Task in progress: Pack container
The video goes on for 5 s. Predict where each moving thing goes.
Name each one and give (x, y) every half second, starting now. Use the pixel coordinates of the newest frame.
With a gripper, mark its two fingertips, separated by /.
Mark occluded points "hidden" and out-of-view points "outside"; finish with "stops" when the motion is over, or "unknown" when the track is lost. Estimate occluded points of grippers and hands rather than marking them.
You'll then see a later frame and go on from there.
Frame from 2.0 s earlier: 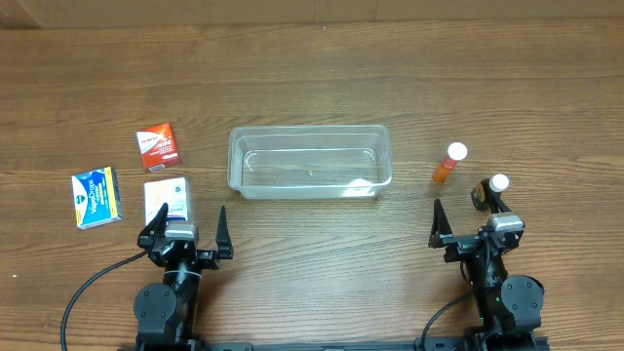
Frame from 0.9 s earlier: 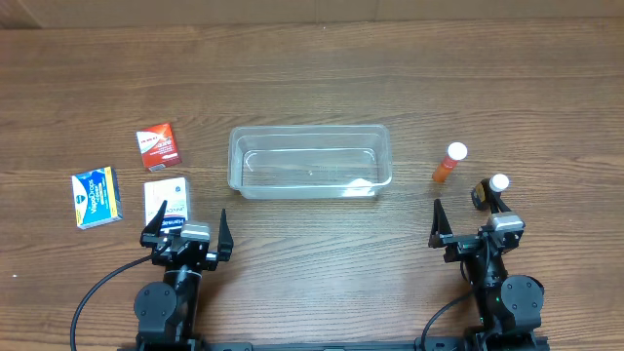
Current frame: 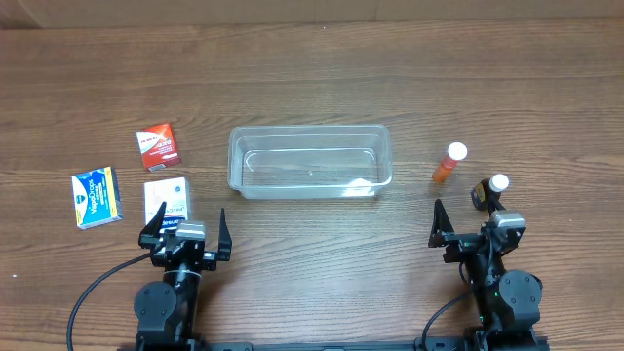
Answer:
orange tube with white cap: (449, 163) (449, 163) (449, 163) (449, 163) (449, 163) (451, 163) (441, 149) (383, 107) (374, 123) (375, 130) (376, 135)
robot's left gripper: (167, 205)/(221, 211) (152, 199)/(210, 199) (164, 191)/(220, 189) (172, 196)/(225, 193) stops
robot's right gripper: (439, 201)/(489, 198) (446, 146)/(500, 146) (429, 142)/(480, 145) (437, 143)/(485, 155) (442, 152)/(477, 161) (453, 155)/(466, 158) (455, 133)/(469, 135) (379, 104)/(394, 104) (370, 120)/(383, 120) (368, 128)/(380, 128) (376, 126)/(389, 126)

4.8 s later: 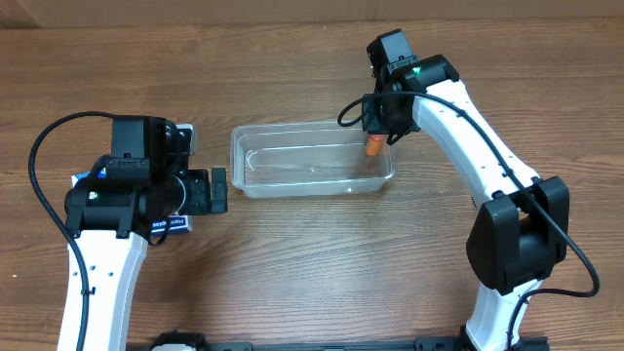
dark bottle with white cap: (488, 192) (488, 192) (488, 192) (488, 192) (489, 193) (490, 194) (482, 183) (462, 154) (396, 149) (385, 159) (384, 168)
robot's right gripper: (376, 126)/(388, 126) (364, 127)/(400, 127) (464, 97)/(515, 117) (483, 169)/(531, 190) (491, 180)/(509, 184) (491, 184)/(508, 188) (493, 188)/(505, 191) (466, 152)/(480, 155) (394, 140)/(406, 144) (388, 151)/(400, 155) (386, 162)/(397, 166)

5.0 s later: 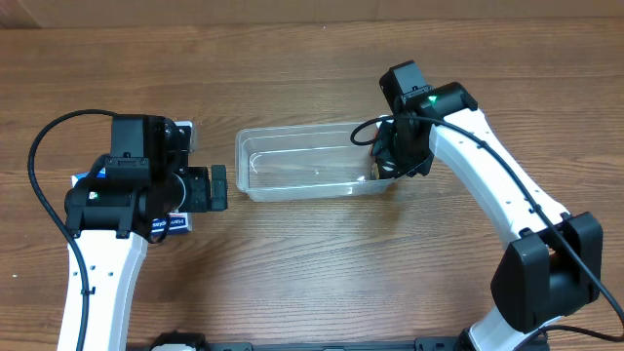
robot's left gripper: (172, 188)/(225, 185) (172, 188)/(225, 185) (172, 188)/(225, 185) (172, 188)/(225, 185) (172, 188)/(225, 186) (172, 189)/(225, 186) (127, 188)/(182, 170) (128, 212)/(176, 194) (140, 205)/(186, 195) (146, 206)/(191, 196) (152, 216)/(195, 206)
robot's right gripper: (386, 162)/(397, 166) (381, 163)/(404, 171) (382, 127)/(420, 135) (460, 157)/(474, 164) (410, 181)/(415, 182) (415, 183)/(429, 186) (463, 173)/(505, 193) stops

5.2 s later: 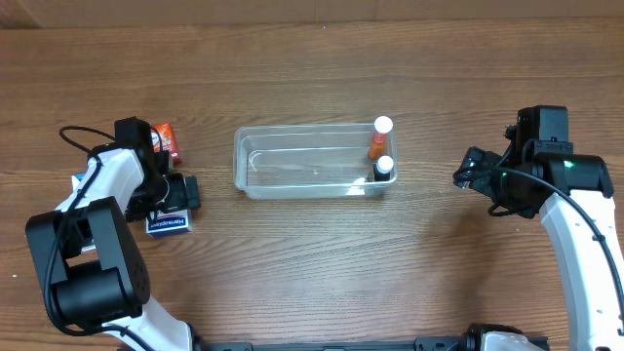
white Hansaplast box: (168, 207) (166, 208) (179, 162) (268, 137) (275, 143) (269, 155) (268, 163) stops
robot's left gripper: (152, 216)/(195, 206) (153, 217)/(189, 207) (166, 169)/(205, 163) (253, 138)/(292, 138) (255, 145)/(295, 141) (249, 155)/(286, 152) (241, 161)/(288, 158) (234, 148)/(283, 146) (123, 134)/(172, 114) (125, 165)/(170, 146) (81, 193)/(137, 162)

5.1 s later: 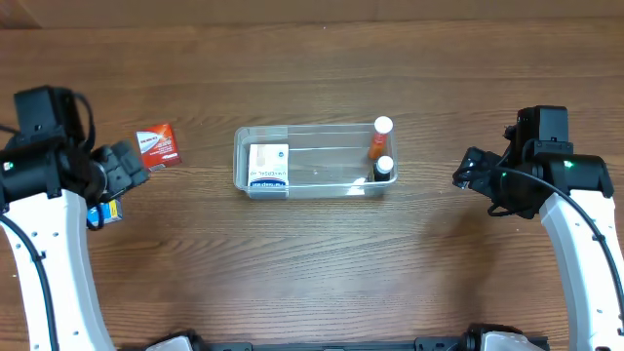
blue and yellow VapoDrops box: (97, 198) (97, 198) (97, 197) (96, 191) (89, 160) (171, 156) (253, 152) (302, 152) (305, 161) (310, 168) (310, 168)
robot's left gripper: (78, 208)/(131, 176) (52, 212)/(97, 181) (71, 211)/(116, 192) (87, 215)/(124, 199) (77, 180)/(113, 162) (224, 122)/(265, 123) (281, 146)/(320, 142) (283, 161)/(320, 157) (283, 170)/(322, 166) (279, 171)/(325, 166) (147, 122)/(202, 99)

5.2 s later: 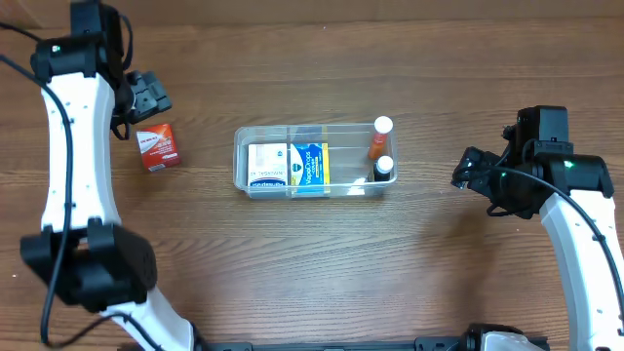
small red box: (158, 147) (158, 147) (159, 147) (161, 147) (161, 148) (163, 149) (192, 96) (338, 138) (343, 149) (347, 159) (352, 169)
robot's left gripper: (108, 135)/(157, 111) (131, 154)/(173, 137) (141, 154)/(182, 139) (148, 156)/(178, 145) (143, 160)/(184, 144) (153, 162)/(182, 151) (179, 104)/(215, 98) (316, 142)/(351, 143) (324, 161)/(365, 160) (308, 156)/(353, 157) (144, 72)/(204, 56)
robot's right gripper: (456, 175)/(501, 196) (456, 175)/(501, 195) (456, 174)/(501, 195) (456, 175)/(501, 195) (456, 175)/(501, 195) (456, 175)/(501, 195) (456, 175)/(501, 195) (455, 175)/(500, 195) (454, 175)/(499, 195) (455, 174)/(499, 194) (450, 78)/(506, 85)

